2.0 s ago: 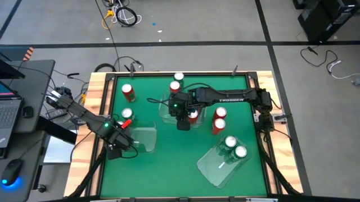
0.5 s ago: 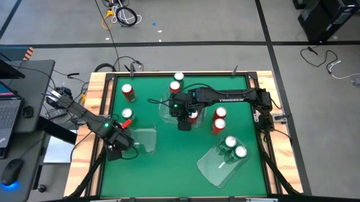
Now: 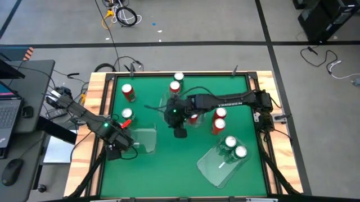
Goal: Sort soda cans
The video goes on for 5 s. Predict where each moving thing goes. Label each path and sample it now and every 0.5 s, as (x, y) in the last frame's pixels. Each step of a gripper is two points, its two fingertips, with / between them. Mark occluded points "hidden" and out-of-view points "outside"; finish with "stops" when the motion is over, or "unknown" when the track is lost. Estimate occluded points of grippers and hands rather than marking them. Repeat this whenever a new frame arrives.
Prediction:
robot's left gripper: (113, 138)/(115, 149) (120, 136)/(121, 146) (126, 140)/(127, 150) (134, 141)/(134, 151) (130, 126)/(133, 135) (127, 110)/(131, 119) (127, 108)/(131, 118) (125, 108)/(129, 117) (125, 109)/(128, 118) (124, 109)/(127, 118) (121, 108)/(125, 117)
robot's right gripper: (168, 127)/(168, 123) (157, 136)/(157, 136) (160, 135)/(160, 135) (169, 129)/(169, 129) (171, 130)/(171, 130) (170, 131)/(170, 131) (171, 133)/(171, 133) stops

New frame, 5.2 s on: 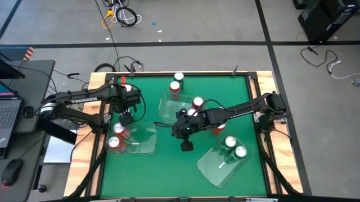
green soda can: (129, 114) (134, 113) (139, 111) (142, 110) (144, 110) (145, 109) (146, 108) (146, 107) (147, 108) (147, 108) (157, 112)
robot's left gripper: (121, 108)/(126, 117) (127, 108)/(131, 117) (133, 108)/(136, 116) (136, 107)/(137, 112) (136, 107)/(136, 108) (138, 108)/(138, 108) (140, 107)/(140, 107) (138, 104)/(138, 104) (142, 98)/(142, 98) (144, 95)/(144, 95) (143, 94)/(143, 94)
robot's right gripper: (172, 136)/(172, 136) (172, 136)/(172, 136) (172, 137)/(172, 135) (165, 128)/(165, 125) (156, 119)/(158, 110) (149, 116)/(151, 108) (142, 113)/(146, 103) (143, 109)/(148, 98) (143, 109)/(147, 99) (145, 109)/(148, 102) (146, 110)/(148, 103)

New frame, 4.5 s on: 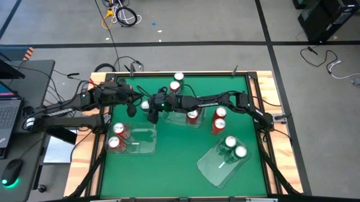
green soda can: (147, 108) (157, 112) (167, 116) (177, 120) (199, 141) (219, 156) (220, 161) (221, 161) hidden hidden hidden
robot's right gripper: (145, 109)/(148, 102) (146, 110)/(148, 103) (150, 107)/(152, 99) (176, 122)/(178, 113) (199, 145)/(202, 136) (220, 159)/(225, 151) (222, 163)/(228, 157) (223, 164)/(230, 158) (227, 173)/(235, 166) (230, 178)/(240, 167) (216, 157)/(220, 150)

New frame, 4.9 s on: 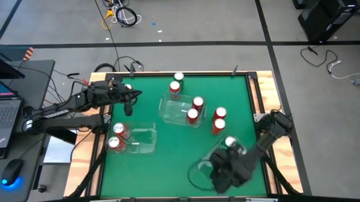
red soda can: (219, 115) hidden hidden hidden (220, 115) (220, 116) (218, 109) (197, 98) (181, 103) (181, 108) (179, 110)
robot's left gripper: (142, 92)/(142, 92) (150, 97)/(150, 97) (154, 101)/(154, 101) stops
robot's right gripper: (218, 164)/(225, 155) (208, 131)/(208, 130) (217, 113)/(217, 113) (214, 116)/(218, 111) (215, 116)/(224, 106) (215, 120)/(222, 110) (216, 112)/(222, 103) (199, 102)/(205, 93) (181, 108)/(183, 98) (186, 112)/(188, 102) (180, 112)/(182, 102)

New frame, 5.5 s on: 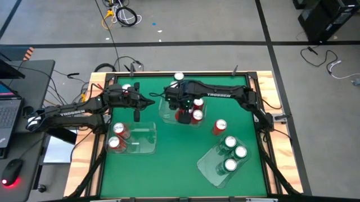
robot's right gripper: (183, 117)/(184, 107) (184, 118)/(184, 108) (183, 120)/(184, 110) (181, 122)/(182, 110) (182, 123)/(182, 112) (175, 120)/(176, 107) (177, 120)/(177, 109) (183, 120)/(184, 111) (180, 120)/(181, 111) (177, 121)/(177, 110) (178, 114)/(179, 105)

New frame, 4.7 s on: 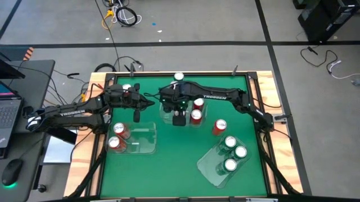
orange soda can: (219, 127) (219, 127) (219, 127) (219, 127) (219, 127) (219, 127) hidden (219, 127) (218, 127) (201, 132) (178, 139)
robot's left gripper: (155, 103)/(155, 103) (155, 106)/(155, 106) (155, 110)/(155, 110) (153, 107)/(153, 107) (150, 102)/(150, 102) (149, 103)/(149, 103) (149, 103)/(149, 103) (148, 104)/(149, 104) (148, 104)/(148, 104) (146, 102)/(146, 102) (144, 100)/(144, 100)
robot's right gripper: (176, 121)/(177, 109) (178, 112)/(178, 108) (178, 97)/(178, 97) (181, 93)/(181, 93) (182, 92)/(182, 92) (203, 116)/(203, 116) (218, 129)/(220, 125) (219, 131)/(225, 119) (218, 132)/(222, 123) (206, 133)/(210, 123) (181, 143)/(182, 131)

